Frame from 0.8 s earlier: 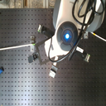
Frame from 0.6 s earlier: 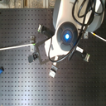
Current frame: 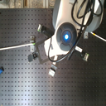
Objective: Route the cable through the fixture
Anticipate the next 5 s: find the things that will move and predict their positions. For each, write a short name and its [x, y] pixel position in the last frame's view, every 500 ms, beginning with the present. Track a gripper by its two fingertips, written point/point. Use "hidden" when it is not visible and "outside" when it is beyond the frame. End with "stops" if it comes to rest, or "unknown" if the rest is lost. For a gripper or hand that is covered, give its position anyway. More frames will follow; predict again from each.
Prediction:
white cable with colored markers: [54, 41] [54, 40] [54, 40] [53, 39] [53, 38] stops
robot's right gripper: [61, 45]/[62, 45] [61, 45]/[62, 44] [59, 44]/[60, 44] [58, 42]/[59, 42] [58, 40]/[59, 40] [57, 40]/[58, 40] [58, 40]/[58, 40] [58, 41]/[58, 40] [58, 40]/[59, 39] [58, 39]/[58, 38] [58, 39]/[59, 38]

